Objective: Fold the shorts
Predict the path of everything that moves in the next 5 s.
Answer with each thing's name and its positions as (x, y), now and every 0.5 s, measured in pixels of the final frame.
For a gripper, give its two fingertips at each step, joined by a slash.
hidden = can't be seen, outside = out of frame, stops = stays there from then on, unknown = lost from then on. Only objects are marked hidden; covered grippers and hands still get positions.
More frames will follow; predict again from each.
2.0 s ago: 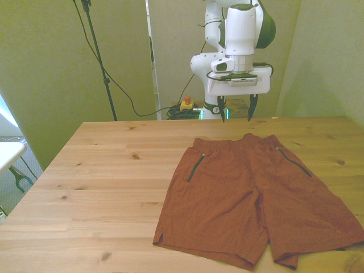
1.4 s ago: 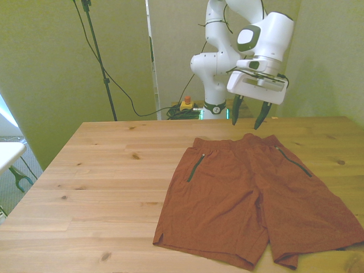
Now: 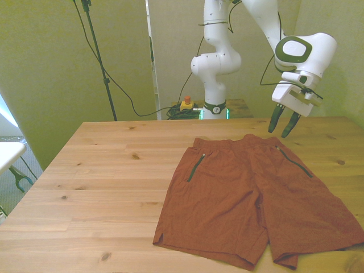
rust-orange shorts: (252, 203) (252, 203) (251, 203) (251, 203) (251, 203) (250, 203) (251, 202) (251, 198) (239, 196) (233, 199) (231, 200)
gripper: (272, 130)/(284, 135) (265, 138)/(278, 142) (262, 138)/(275, 143) (263, 138)/(275, 143) (264, 141)/(272, 144) (266, 143)/(268, 144) (271, 138)/(271, 138) (265, 117)/(265, 117) (237, 108)/(237, 108) (199, 131)/(199, 131) (189, 143)/(193, 143)

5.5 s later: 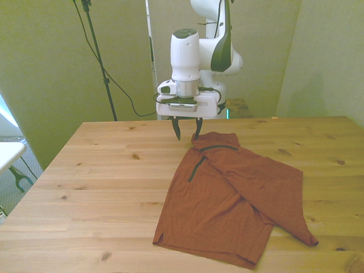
rust-orange shorts: (229, 201) (229, 201) (229, 201) (229, 201) (229, 201) (229, 201) (229, 201) (227, 202) (218, 204) (214, 205) (213, 205)
gripper: (181, 138)/(193, 139) (219, 133)/(242, 138) (269, 148)/(283, 157) (281, 160)/(294, 167) (274, 166)/(288, 173) (281, 174)/(290, 178) (294, 180)/(297, 182) (297, 181)/(297, 181) (250, 165)/(250, 165) (180, 162)/(180, 162) (163, 177)/(165, 177)

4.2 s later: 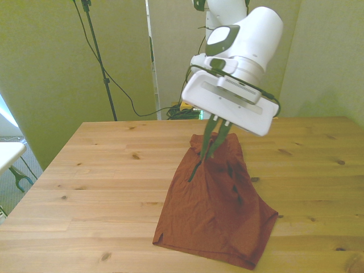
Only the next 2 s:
gripper: (206, 159)/(206, 159) (175, 179)/(175, 179) (153, 173)/(162, 176) (195, 147)/(213, 147) (220, 126)/(241, 123)

